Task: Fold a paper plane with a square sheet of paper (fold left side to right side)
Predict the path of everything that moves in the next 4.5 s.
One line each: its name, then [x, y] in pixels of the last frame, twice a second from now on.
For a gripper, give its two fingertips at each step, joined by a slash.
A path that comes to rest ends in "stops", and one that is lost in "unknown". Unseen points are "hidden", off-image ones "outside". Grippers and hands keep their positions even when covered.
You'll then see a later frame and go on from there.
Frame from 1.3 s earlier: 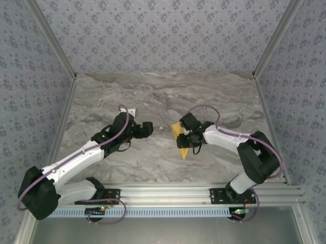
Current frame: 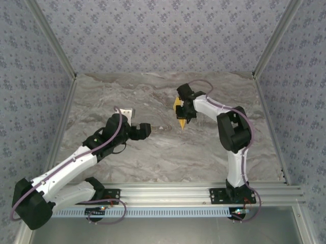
robot's left gripper: [132, 125]/[148, 126] [132, 126]/[148, 127] [129, 126]/[146, 127] [109, 122]/[124, 116] [89, 125]/[106, 118] [89, 126]/[107, 122] [98, 121]/[116, 120] [101, 118]/[118, 118] [96, 117]/[113, 117] [93, 118]/[110, 116]
robot's right gripper: [181, 117]/[182, 117] [179, 121]/[183, 121] [178, 122]/[185, 122] [185, 114]/[197, 114] [226, 123]/[244, 130] [225, 125]/[242, 130] [216, 119]/[233, 120] stops

